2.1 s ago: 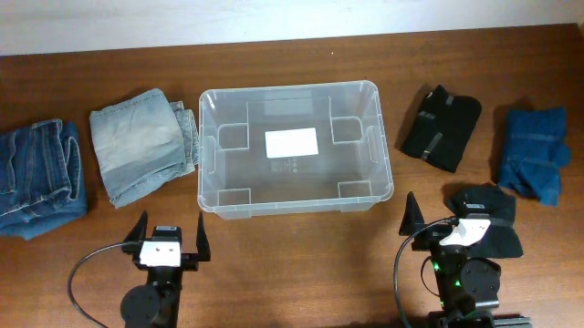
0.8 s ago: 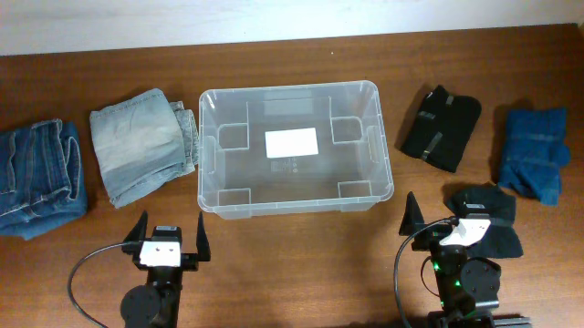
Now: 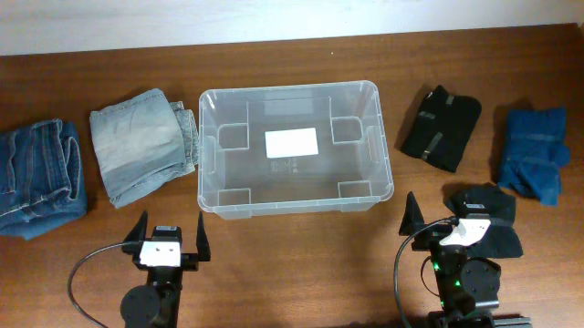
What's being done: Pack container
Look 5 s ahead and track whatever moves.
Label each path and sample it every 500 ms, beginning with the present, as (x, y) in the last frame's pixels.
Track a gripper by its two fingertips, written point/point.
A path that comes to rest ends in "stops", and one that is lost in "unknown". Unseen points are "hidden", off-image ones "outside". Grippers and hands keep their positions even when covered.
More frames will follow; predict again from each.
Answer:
flat black taped garment: (442, 128) (442, 128) (442, 128) (442, 128) (442, 128) (442, 128) (442, 128) (442, 128) (442, 130) (445, 133) (431, 115)
robot's right gripper: (411, 194)/(456, 195) (411, 194)/(456, 195) (430, 180)/(480, 180) (454, 113)/(507, 126) (514, 80)/(550, 109) (489, 103)/(522, 125) (462, 100)/(495, 115) (451, 115)/(482, 133) (454, 120)/(464, 127) (461, 126)/(461, 126) (485, 93)/(485, 93)

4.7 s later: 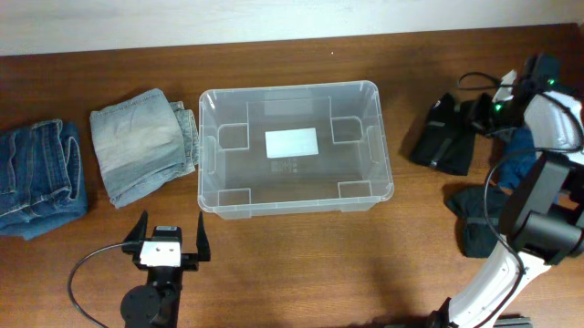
flat black taped garment: (446, 135) (423, 105) (348, 111) (265, 134) (254, 150) (248, 159) (247, 162) (250, 164) stops
robot's right gripper: (467, 122)/(467, 122) (465, 82)/(465, 82) (332, 89)/(332, 89) (262, 118)/(262, 118) (253, 139)/(254, 139) (251, 142)/(252, 142) (247, 144)/(248, 144) (243, 149)/(258, 149) (236, 156)/(273, 145) (281, 139)/(285, 138) (284, 145)/(284, 145)

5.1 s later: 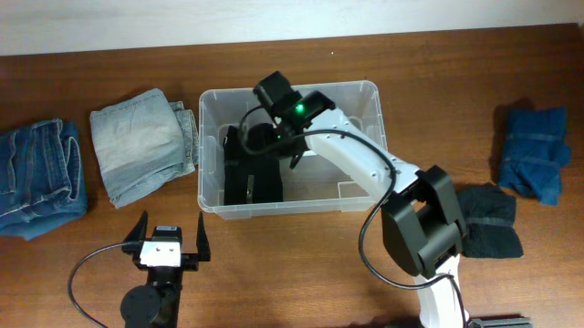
blue taped garment: (534, 154) (534, 154) (534, 154) (534, 154) (533, 153) (520, 145) (513, 133) (514, 123) (514, 114) (459, 85) (374, 85)
robot's right gripper: (280, 147)/(280, 147) (287, 153)/(288, 153) (415, 97)/(415, 97) (569, 112)/outside (547, 151)/(580, 180) (513, 133)/(530, 162) (511, 137)/(533, 165) (511, 138)/(520, 147) (519, 129)/(520, 130) (464, 78)/(465, 79) (365, 87)/(366, 87)

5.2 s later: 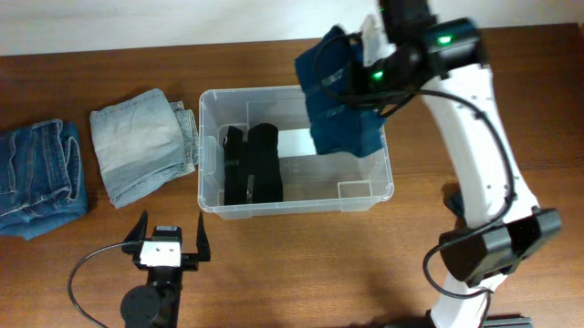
blue taped garment: (339, 96) (319, 123) (327, 134) (339, 142) (338, 149) stops
robot's right gripper: (343, 99)/(345, 99) (321, 125)/(322, 125) (329, 132)/(331, 133) (341, 145)/(343, 145) (329, 146)/(355, 143) (334, 137)/(351, 134) (341, 144)/(341, 144) (339, 146)/(341, 146) (385, 114)/(389, 114) (499, 133)/(503, 136) (535, 195)/(538, 199)

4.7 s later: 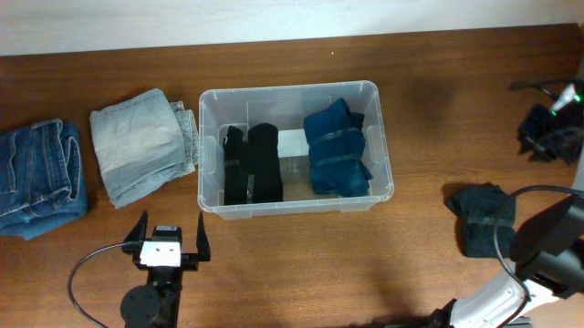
bunched black taped garment: (485, 220) (485, 221) (485, 222) (485, 222) (483, 220) (474, 203) (437, 135) (381, 80) (332, 106) (294, 131) (296, 146)
robot's right gripper: (522, 155)/(526, 158) (534, 223)/(536, 227) (514, 230)/(531, 264) (504, 221)/(524, 262) (497, 220)/(511, 254) (494, 226)/(496, 230) (507, 139)/(509, 142) (394, 77)/(397, 78) (315, 100)/(316, 100) (300, 123)/(301, 124) (292, 131)/(299, 136)

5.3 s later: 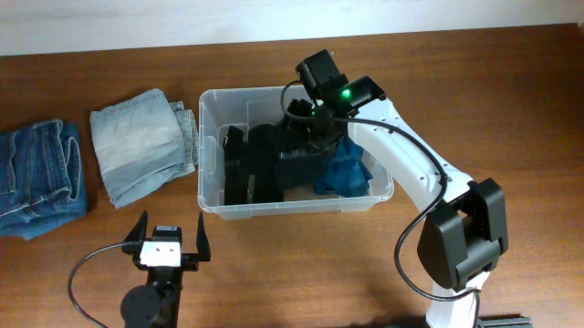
robot's right gripper: (282, 130)/(313, 148) (287, 139)/(318, 140) (303, 133)/(303, 133) (298, 156)/(298, 156) (295, 151)/(298, 150) (298, 159)/(303, 158) (298, 170)/(304, 168) (283, 133)/(291, 131) (275, 144)/(293, 138) (260, 135)/(296, 123) (382, 93)/(428, 98)

